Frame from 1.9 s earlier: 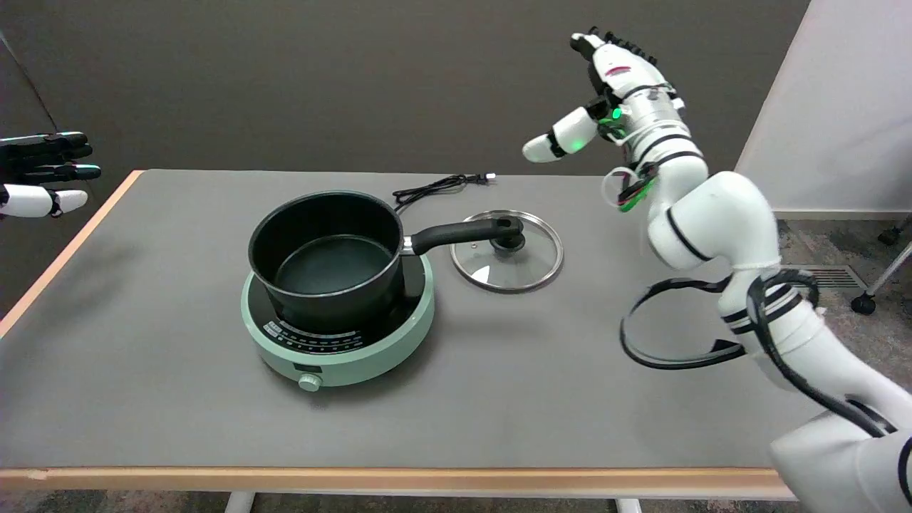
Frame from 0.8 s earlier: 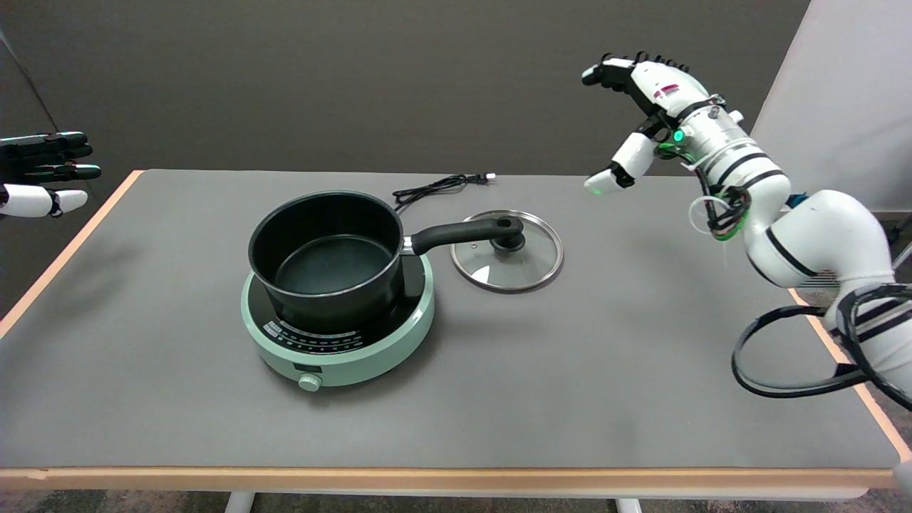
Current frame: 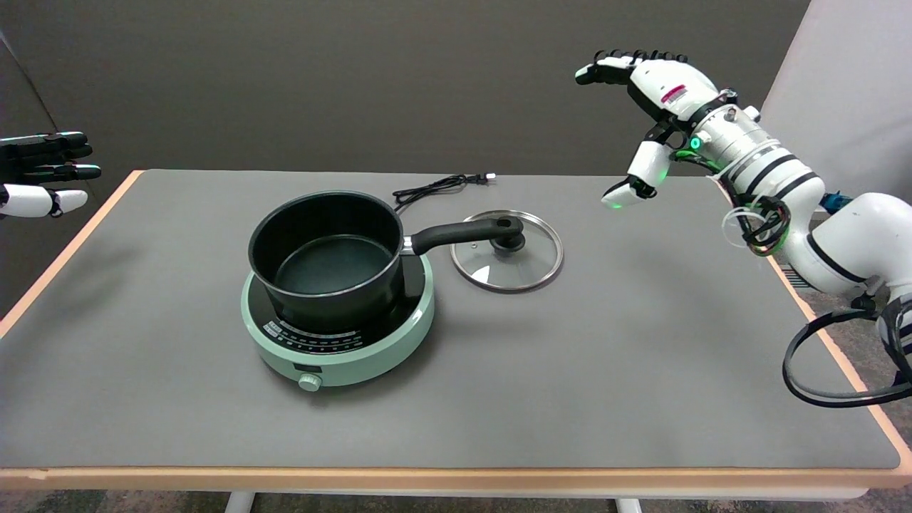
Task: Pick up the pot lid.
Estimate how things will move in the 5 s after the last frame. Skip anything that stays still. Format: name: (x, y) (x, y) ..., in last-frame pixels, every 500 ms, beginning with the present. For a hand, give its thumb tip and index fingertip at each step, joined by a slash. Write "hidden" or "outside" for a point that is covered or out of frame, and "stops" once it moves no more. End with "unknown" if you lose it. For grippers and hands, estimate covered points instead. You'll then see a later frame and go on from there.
right robot hand: (604, 201)/(577, 78) (597, 208)/(563, 84) (591, 209)/(560, 94) (590, 208)/(560, 92) (589, 209)/(559, 92) (587, 209)/(557, 92) (585, 209)/(555, 91) (586, 210)/(557, 90) (588, 211)/(563, 88) (590, 209)/(576, 79) (591, 206)/(586, 75)

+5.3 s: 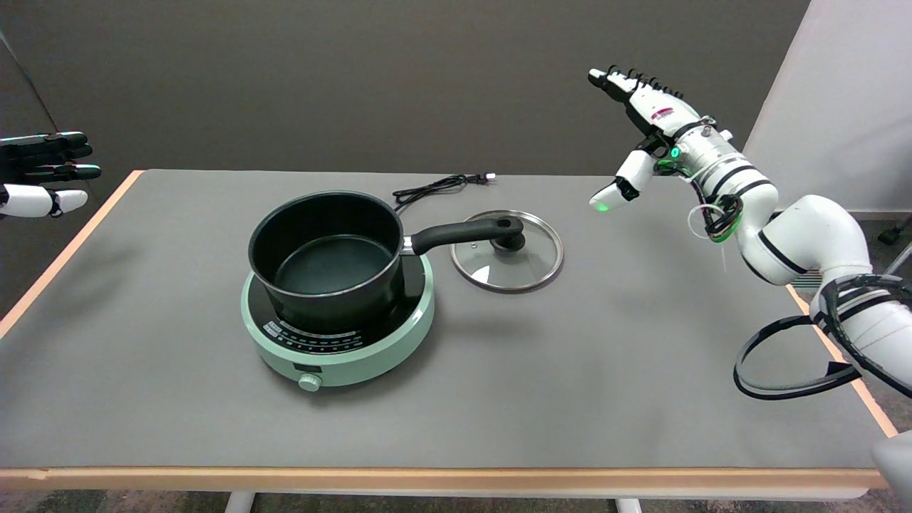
right robot hand: (591, 204)/(590, 74) (579, 206)/(573, 76) (568, 207)/(555, 77) (566, 205)/(551, 74) (566, 203)/(550, 71) (566, 201)/(549, 67) (542, 158)/(540, 117) (542, 154)/(532, 120) (536, 175)/(514, 138) (529, 200)/(501, 151) (523, 225)/(487, 163)

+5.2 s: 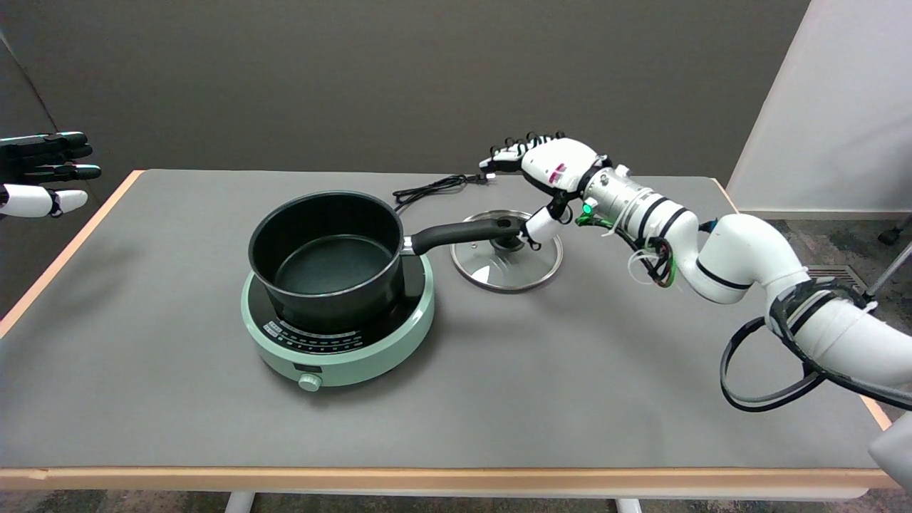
glass pot lid with black knob: (507, 251) (507, 251) (507, 251) (507, 251) (507, 251) (507, 251) (507, 251) (508, 251) (520, 252) (528, 253) (530, 253)
right robot hand: (520, 235)/(482, 168) (505, 241)/(476, 181) (497, 245)/(474, 194) (499, 248)/(479, 204) (505, 249)/(488, 212) (506, 249)/(489, 215) (507, 251)/(492, 220) (505, 250)/(495, 223) (502, 246)/(506, 229) (504, 244)/(508, 229) (503, 245)/(489, 213)

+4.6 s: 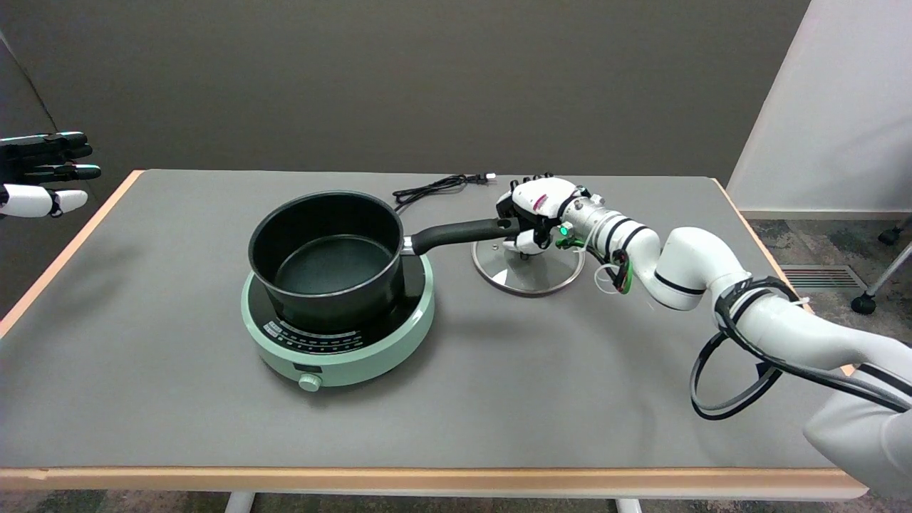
right robot hand: (504, 244)/(507, 228) (503, 245)/(484, 209) (519, 240)/(499, 204) (532, 244)/(511, 204) (534, 247)/(516, 206) (534, 247)/(516, 209) (533, 248)/(517, 212) (533, 248)/(517, 215) (532, 249)/(517, 219) (531, 251)/(523, 228) (529, 251)/(524, 232)

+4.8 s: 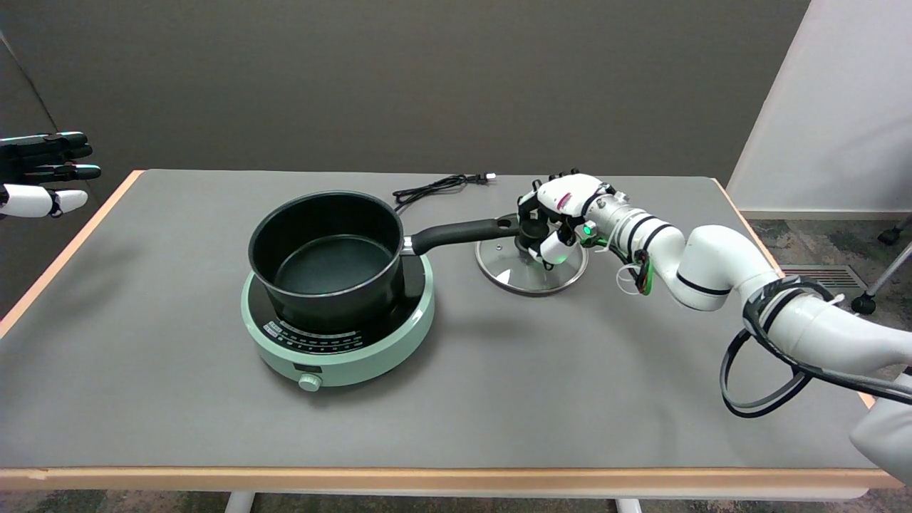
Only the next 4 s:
glass pot lid with black knob: (532, 254) (531, 253) (530, 253) (529, 252) (528, 234) (527, 216) (515, 186) (490, 139) (469, 101)
right robot hand: (530, 251)/(524, 232) (527, 250)/(524, 232) (524, 250)/(524, 231) (522, 249)/(524, 231) (525, 236)/(522, 212) (528, 222)/(520, 194) (522, 196)/(510, 164) (503, 152)/(489, 116) (487, 117)/(472, 78)

